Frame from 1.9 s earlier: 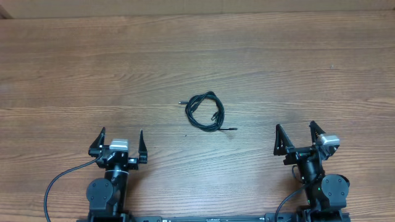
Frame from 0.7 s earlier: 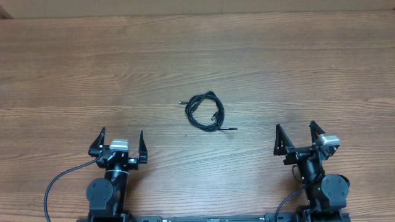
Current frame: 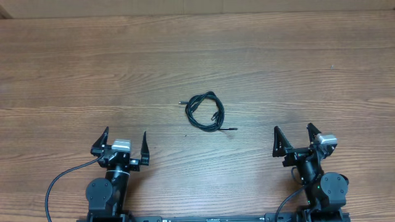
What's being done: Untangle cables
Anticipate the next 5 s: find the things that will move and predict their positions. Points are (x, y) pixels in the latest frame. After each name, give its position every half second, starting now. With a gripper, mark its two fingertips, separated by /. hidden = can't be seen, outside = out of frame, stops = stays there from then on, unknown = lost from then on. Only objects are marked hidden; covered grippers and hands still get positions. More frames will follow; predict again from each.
coiled black cable bundle: (206, 112) (206, 112) (206, 112) (206, 112) (206, 112) (206, 112) (205, 110) (206, 91) (205, 75) (209, 75) (213, 77)
robot's left gripper: (110, 129)/(144, 133) (109, 119)/(144, 126) (119, 82)/(152, 92) (172, 75)/(199, 85) (186, 100)/(195, 99) (187, 112)/(191, 111) (185, 108)/(189, 107) (191, 87)/(191, 87) (184, 74)/(184, 74) (190, 70)/(190, 70) (195, 74)/(195, 74)
robot's right gripper: (277, 128)/(307, 125) (283, 125)/(315, 120) (283, 96)/(316, 97) (265, 86)/(294, 90) (265, 87)/(294, 92) (265, 88)/(294, 93) (265, 89)/(294, 93) (265, 69)/(280, 80) (214, 61)/(221, 66) (195, 65)/(200, 69) (203, 59)/(209, 64)

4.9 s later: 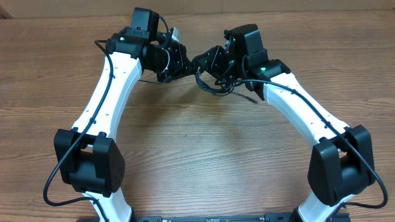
coiled black cable bundle: (214, 76) (210, 81) (213, 83) (214, 82) (212, 87) (212, 93) (212, 94) (209, 100) (204, 107) stops
robot's left gripper: (196, 71)/(196, 71) (190, 77)/(190, 77) (192, 77)/(192, 77) (194, 77)/(195, 77) (190, 89)/(190, 89) (194, 92)/(194, 92) (196, 86)/(196, 86) (190, 98)/(191, 98) (181, 118)/(192, 113) (182, 121)/(190, 114) (189, 118)/(189, 118)
robot's right gripper: (198, 62)/(203, 65) (210, 68)/(216, 74) (197, 74)/(203, 79) (206, 76)/(206, 76) (229, 65)/(229, 65) (235, 77)/(239, 80) (229, 73)/(240, 81) (223, 77)/(234, 85) (224, 77)/(235, 85) stops

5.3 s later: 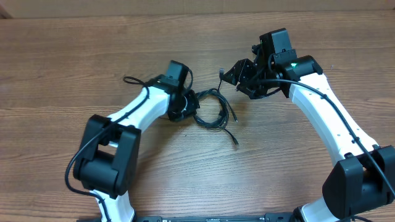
coiled black cable bundle: (213, 109) (213, 102) (219, 101) (224, 103) (224, 104) (220, 110) (219, 112) (214, 110) (204, 106) (215, 100) (223, 91)
robot's left gripper: (194, 112)/(195, 112) (195, 104)/(195, 104) (202, 102)/(202, 102) (206, 105)/(207, 105) (207, 105)/(207, 105) (201, 113)/(201, 113) (203, 116)/(203, 116) (203, 117)/(203, 117) (185, 107)/(185, 107) (206, 89)/(206, 89) (205, 87)/(205, 87)
robot's right gripper: (225, 80)/(236, 87) (224, 79)/(236, 87) (216, 83)/(225, 90) (213, 88)/(222, 94) (213, 90)/(221, 96) (209, 100)/(216, 105) (208, 101)/(213, 104) (208, 99)/(208, 99) (228, 96)/(228, 96) (212, 84)/(221, 87) (214, 74)/(223, 78)

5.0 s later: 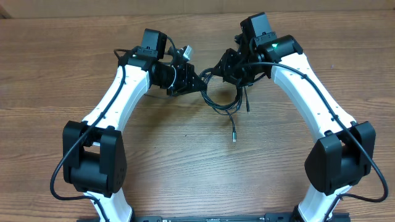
coiled black cable bundle: (223, 91) (220, 92) (220, 97) (199, 91) (185, 86) hidden (221, 102) stops
robot's left gripper: (205, 87)/(205, 87) (203, 88)/(203, 88) (205, 89)/(205, 89) (194, 91)/(194, 91) (175, 61)/(176, 61) (172, 76)/(172, 76) (213, 94)/(230, 98) (205, 74)/(218, 76) (206, 84)/(215, 84) (206, 84)/(213, 85) (208, 86)/(211, 86)
robot's right gripper: (214, 74)/(223, 78) (219, 71)/(224, 75) (211, 79)/(216, 82) (211, 82)/(217, 85) (254, 66)/(262, 72) (275, 71)/(284, 77) (273, 67)/(289, 79) (276, 71)/(294, 82) (276, 72)/(294, 83) stops

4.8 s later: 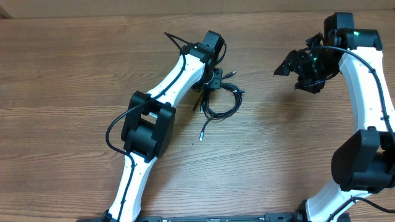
coiled black cable bundle: (221, 102) (221, 102) (221, 78) (222, 81) (218, 82) (196, 84) (195, 88) (194, 89) (194, 89) (195, 89) (206, 92)
robot's left gripper: (208, 86)/(211, 86) (209, 87)/(209, 87) (211, 61)/(211, 61) (213, 63)/(213, 63) (214, 63)/(214, 63) (212, 64)/(212, 64) (195, 82)/(195, 82) (177, 85)/(184, 84) (172, 76)/(178, 73) (178, 82)/(182, 80) (184, 82)/(184, 82)
robot's right gripper: (276, 74)/(294, 85) (276, 72)/(293, 83) (243, 66)/(255, 75) (223, 60)/(234, 70) (221, 62)/(229, 72) (216, 73)/(222, 79) (223, 87)/(232, 92) (225, 89)/(237, 94) stops

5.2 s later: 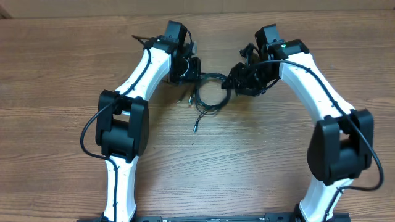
coiled black cable bundle: (210, 94) (210, 91) (218, 106) (219, 105) (219, 99) (214, 92) (210, 94) (209, 93) (203, 92) (193, 94) (186, 94)
robot's left gripper: (199, 79)/(199, 79) (210, 75)/(210, 75) (205, 93)/(205, 93) (208, 96)/(208, 96) (213, 77)/(213, 77) (211, 76)/(212, 76) (213, 78)/(213, 78) (212, 77)/(212, 77) (209, 79)/(210, 79) (171, 80)/(171, 80) (192, 78)/(192, 78)
robot's right gripper: (224, 88)/(234, 92) (223, 77)/(233, 84) (225, 78)/(236, 86) (231, 80)/(244, 88) (226, 79)/(237, 87) (221, 71)/(231, 81) (218, 79)/(225, 86) (214, 76)/(220, 83) (210, 88)/(210, 88) (241, 67)/(241, 67) (241, 66)/(250, 72)

